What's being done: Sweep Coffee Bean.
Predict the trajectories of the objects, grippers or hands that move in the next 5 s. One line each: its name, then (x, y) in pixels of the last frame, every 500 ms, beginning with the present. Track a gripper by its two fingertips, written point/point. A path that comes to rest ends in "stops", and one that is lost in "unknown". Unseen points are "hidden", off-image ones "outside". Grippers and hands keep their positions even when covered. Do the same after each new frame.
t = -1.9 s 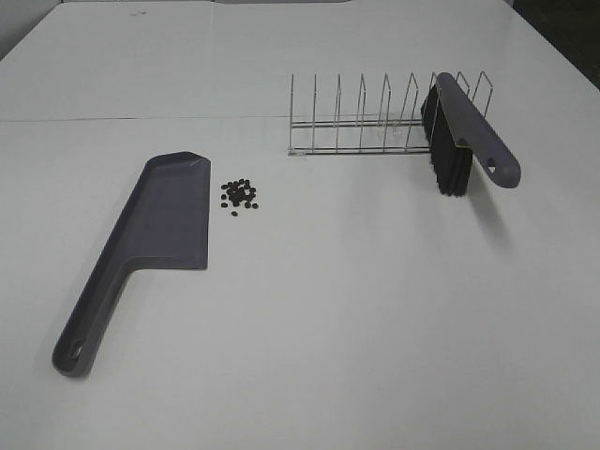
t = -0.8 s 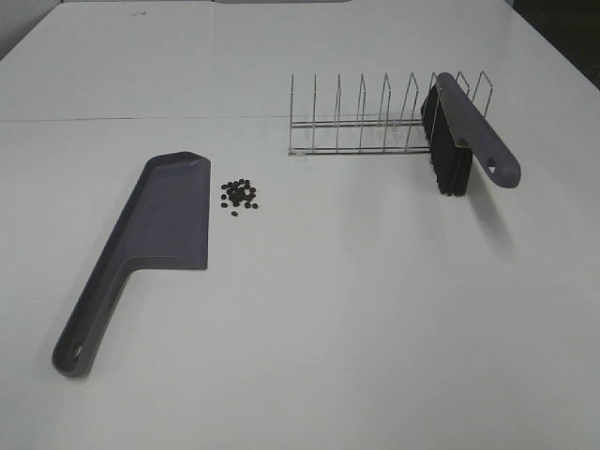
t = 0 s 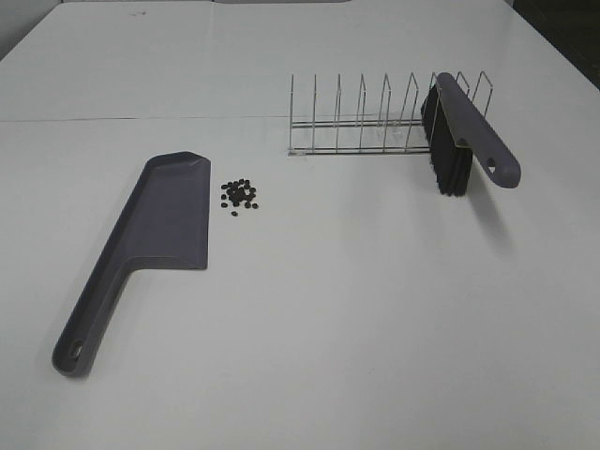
gray dustpan: (143, 244) (143, 244) (143, 244) (143, 244) (143, 244) (143, 244) (143, 244) (143, 244) (143, 244) (142, 239) (137, 216)
left gripper: outside outside outside outside outside outside outside outside outside (73, 297)/(130, 299) (70, 276)/(117, 279)

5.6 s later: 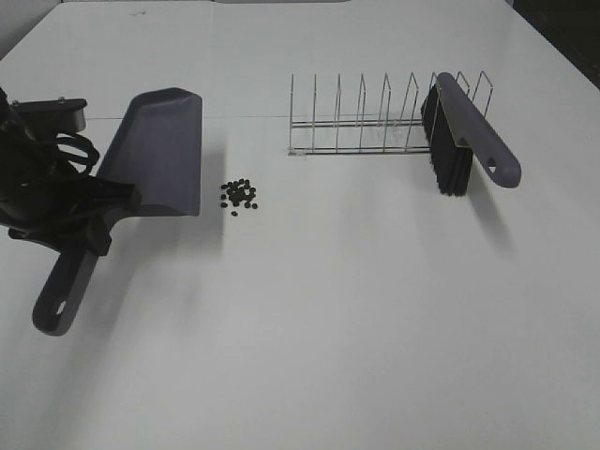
gray dustpan: (131, 188) (124, 191) (124, 193) (124, 194) (123, 194) (123, 195) (123, 195) (123, 196) (123, 196) (122, 201) (126, 219)
gray brush with black bristles: (464, 134) (464, 134) (464, 134) (464, 134) (464, 134) (464, 134) (457, 132) (464, 130) (480, 85) (489, 34) (458, 67)
left gripper: (66, 251)/(102, 255) (57, 254)/(95, 259) (56, 255)/(94, 260) (56, 256)/(94, 261) (56, 256)/(94, 261) (55, 257)/(94, 262) (55, 257)/(93, 262) (55, 257)/(93, 262) (55, 257)/(93, 262) (54, 261)/(91, 267) (58, 279)/(94, 284)
right gripper: outside outside outside outside (472, 53)/(519, 53) (433, 88)/(473, 83) (443, 118)/(472, 117) (448, 132)/(476, 128) (463, 87)/(494, 81) (469, 36)/(503, 27) (436, 72)/(469, 61)

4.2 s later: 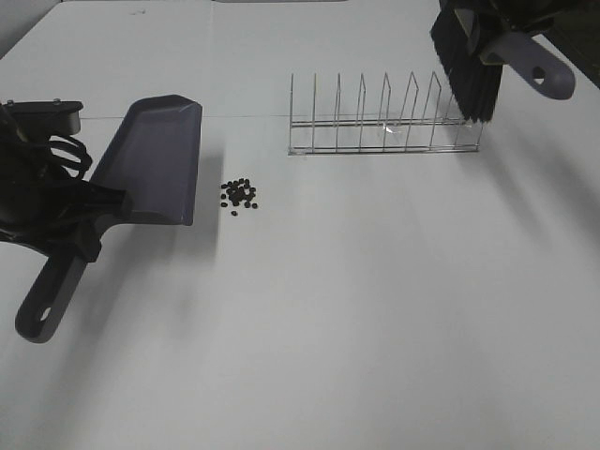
gray dustpan: (123, 196) (122, 204) (129, 231) (136, 257) stops
gray brush with black bristles: (490, 54) (488, 21) (435, 103) (379, 189) (319, 208) (279, 180) (240, 151) (361, 105) (507, 55) (531, 115) (504, 148)
dark coffee beans: (239, 195) (239, 195) (239, 195) (239, 195) (239, 195) (194, 213) (149, 231) (143, 233) stops
left gripper: (55, 257)/(93, 262) (53, 264)/(90, 270) (62, 289)/(97, 295) (72, 314)/(105, 320) stops
right gripper: (472, 54)/(505, 48) (466, 25)/(502, 14) (413, 109)/(445, 98) (356, 196)/(385, 187) (297, 216)/(324, 205) (257, 188)/(287, 177) (217, 161)/(250, 149) (336, 114)/(372, 102) (479, 63)/(518, 53) (511, 122)/(547, 111) (480, 152)/(513, 144)

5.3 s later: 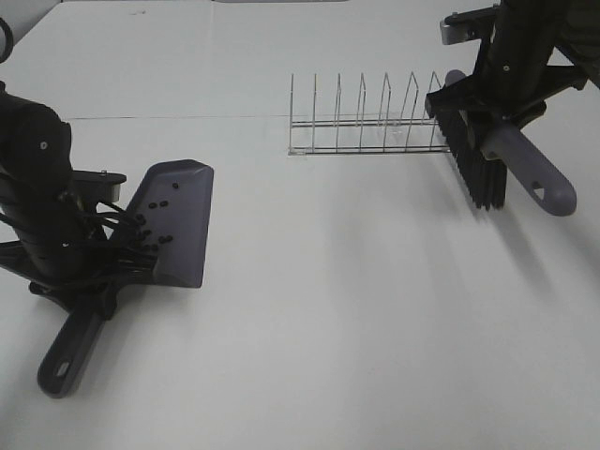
gray dustpan: (137, 256) (137, 255) (143, 240) (151, 236) (160, 245) (168, 252) stops
gray brush with black bristles: (497, 144) (481, 125) (467, 131) (460, 134) stops
dark coffee beans: (144, 233) (146, 232) (149, 217) (156, 214) (164, 224) (171, 232) stops
left gripper: (74, 314)/(107, 320) (74, 313)/(107, 319) (79, 298)/(114, 304) (86, 281)/(129, 285) (92, 265)/(148, 269) (85, 238)/(153, 242) outside outside outside outside outside
right gripper: (473, 149)/(506, 142) (460, 132)/(491, 126) (450, 131)/(497, 124) (447, 121)/(507, 114) (451, 106)/(514, 100) (450, 89)/(517, 84) outside outside outside outside outside

